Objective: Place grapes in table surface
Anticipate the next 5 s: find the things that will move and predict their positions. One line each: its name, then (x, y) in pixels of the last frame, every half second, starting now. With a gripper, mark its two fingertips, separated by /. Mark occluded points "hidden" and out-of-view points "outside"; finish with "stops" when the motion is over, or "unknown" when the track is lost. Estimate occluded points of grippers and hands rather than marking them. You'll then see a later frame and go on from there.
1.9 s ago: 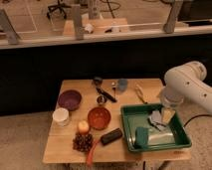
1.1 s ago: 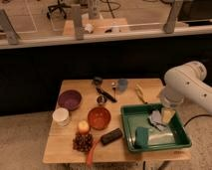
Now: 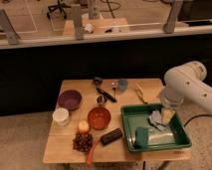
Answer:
robot's right gripper: (163, 123)/(157, 99) (160, 124)/(153, 99) (140, 129)/(129, 103) (116, 140)/(101, 112) (103, 151)/(84, 122) (102, 151)/(83, 122) (95, 137)/(76, 114) (92, 133)/(73, 114) (91, 133)/(71, 115) (89, 134)/(69, 119) (90, 138)/(70, 125)

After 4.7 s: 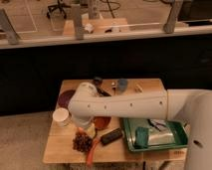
bunch of dark grapes: (83, 142) (83, 142) (83, 142) (83, 142) (83, 144) (82, 146) (81, 142) (80, 137) (73, 133) (72, 137) (72, 146)
orange-handled utensil: (92, 152) (92, 152) (92, 152) (92, 152) (93, 152) (98, 150) (104, 150) stops
yellow-orange peach: (83, 127) (83, 127) (83, 127) hidden hidden hidden hidden (82, 119) hidden hidden hidden
robot's right gripper: (90, 137)/(70, 123) (90, 138)/(70, 125) (92, 139)/(69, 129) (94, 141)/(71, 138) (91, 144)/(76, 142) (84, 143)/(82, 143) (84, 139)/(83, 139) (83, 133)/(82, 133) (76, 129)/(75, 128) (74, 133)/(73, 133) (78, 144)/(70, 141)

